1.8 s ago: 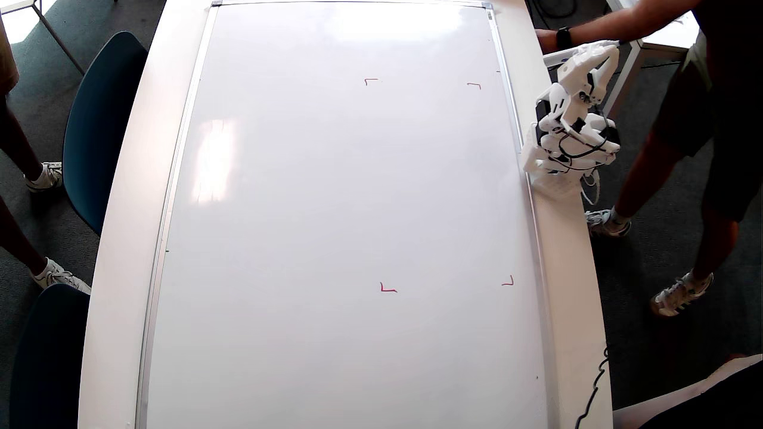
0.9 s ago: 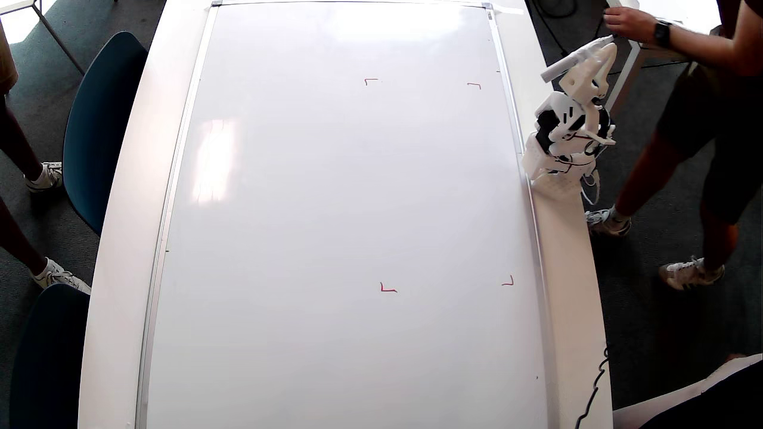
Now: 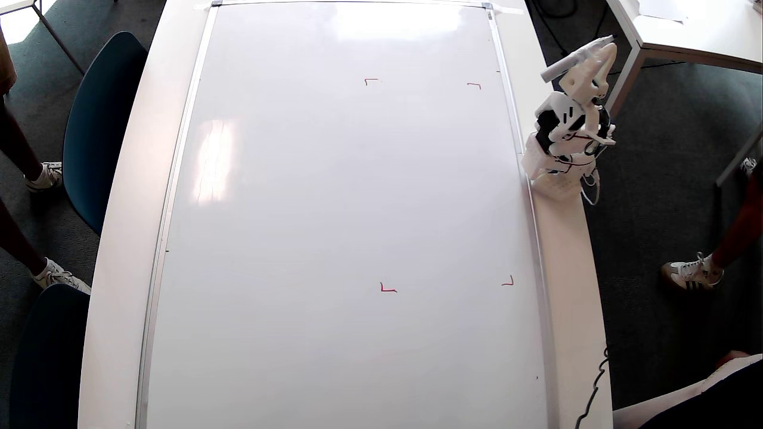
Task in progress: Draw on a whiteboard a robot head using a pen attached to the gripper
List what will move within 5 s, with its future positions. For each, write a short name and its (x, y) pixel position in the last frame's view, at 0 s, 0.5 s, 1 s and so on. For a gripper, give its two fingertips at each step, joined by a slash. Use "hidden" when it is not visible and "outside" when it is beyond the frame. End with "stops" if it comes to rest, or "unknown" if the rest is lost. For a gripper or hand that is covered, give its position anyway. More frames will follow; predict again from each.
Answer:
marker pen with blue end: (577, 58) (577, 58) (577, 58) (577, 45) (560, 23) (516, 32) (473, 81) (441, 139) (416, 180) (403, 210) (402, 222)
gripper: (620, 47)/(620, 46) (620, 47)/(620, 46) (620, 46)/(620, 46) (616, 36)/(616, 36) outside (534, 8)/(533, 7) (445, 118)/(445, 118) (429, 177)/(429, 177) (422, 228)/(422, 228) (420, 256)/(420, 256) (414, 264)/(414, 264)

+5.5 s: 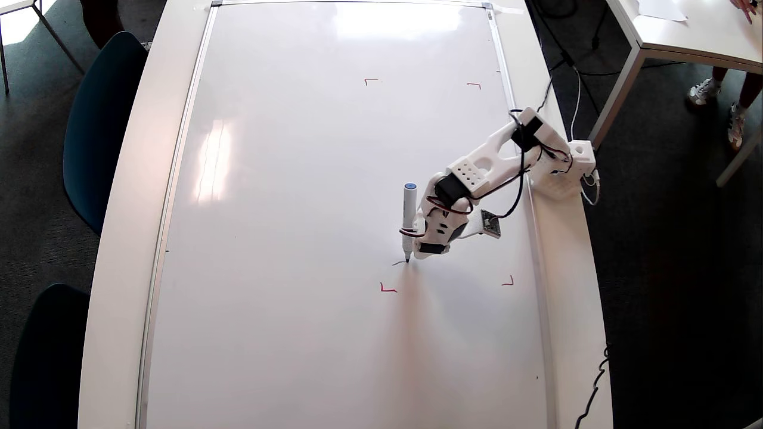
marker pen with blue end: (409, 222) (437, 213) (466, 204) (477, 190) (464, 164) (458, 135) (460, 111) (456, 93) (431, 98) (406, 103) (397, 139)
gripper: (431, 258)/(430, 258) (466, 244)/(466, 244) (498, 232)/(497, 232) (502, 222)/(502, 222) (479, 196)/(479, 196) (476, 169)/(476, 169) (476, 143)/(476, 143) (470, 129)/(470, 129) (433, 137)/(433, 137) (408, 138)/(408, 138) (408, 185)/(408, 185)

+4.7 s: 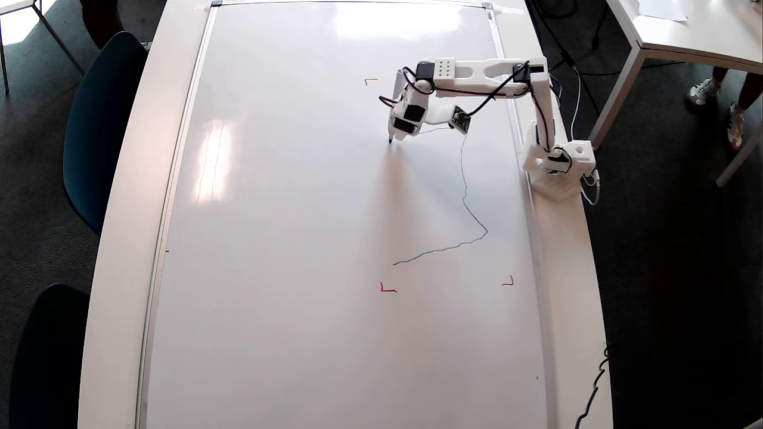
marker pen with blue end: (396, 105) (398, 162) (402, 211) (407, 192) (413, 184) (419, 189) (422, 192) (420, 189) (418, 186) (419, 181) (424, 170)
gripper: (406, 150)/(406, 150) (414, 205)/(414, 205) (421, 251)/(421, 251) (417, 259)/(417, 259) (437, 222)/(437, 222) (443, 229)/(443, 229) (443, 235)/(442, 235) (443, 243)/(443, 243) (426, 232)/(426, 232) (442, 221)/(442, 220) (451, 232)/(450, 232)

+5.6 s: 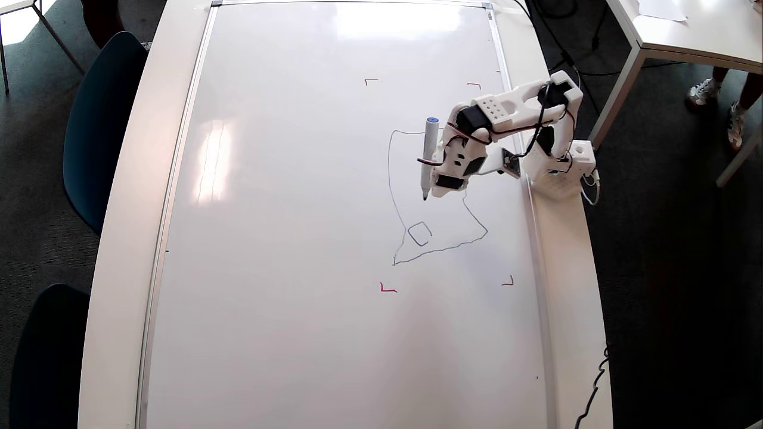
marker pen with blue end: (429, 157) (426, 136) (422, 137) (417, 144) (411, 145) (408, 136) (417, 138) (419, 138) (420, 147) (426, 165) (430, 172)
gripper: (444, 201)/(444, 201) (440, 178)/(440, 178) (432, 178)/(432, 178) (428, 188)/(428, 188) (417, 191)/(417, 191) (413, 178)/(413, 178) (437, 176)/(436, 176) (434, 183)/(434, 183) (440, 181)/(440, 181) (441, 205)/(440, 205) (445, 210)/(444, 210)

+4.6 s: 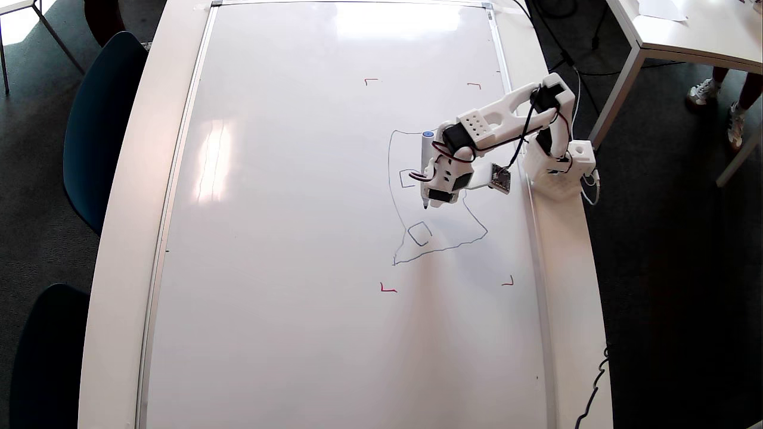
marker pen with blue end: (427, 169) (430, 173) (432, 173) (435, 169) (438, 164) (440, 162) (436, 169) (430, 168) (412, 156) (401, 156) (397, 161)
gripper: (442, 208)/(442, 208) (446, 212)/(446, 212) (446, 212)/(446, 212) (438, 200)/(438, 200) (450, 194)/(450, 194) (462, 200)/(462, 200) (452, 206)/(452, 206) (450, 210)/(450, 210) (428, 188)/(427, 188) (413, 202)/(413, 202) (412, 205)/(412, 205)

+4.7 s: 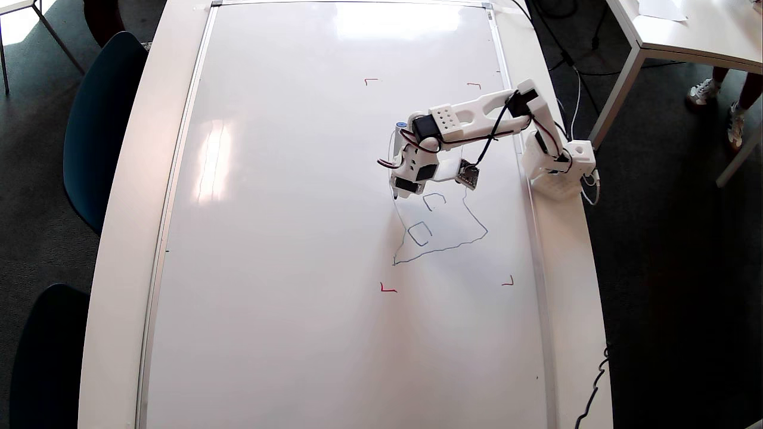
marker pen with blue end: (398, 160) (397, 162) (383, 166) (379, 172) (373, 161) (381, 158) (378, 142) (383, 118) (430, 79) (475, 50) (507, 40)
gripper: (413, 202)/(413, 202) (411, 205)/(411, 205) (394, 208)/(394, 208) (388, 216)/(388, 216) (378, 205)/(378, 205) (393, 201)/(393, 201) (398, 209)/(397, 209) (364, 163)/(364, 163) (407, 108)/(407, 108) (449, 69)/(449, 69) (500, 39)/(500, 39)

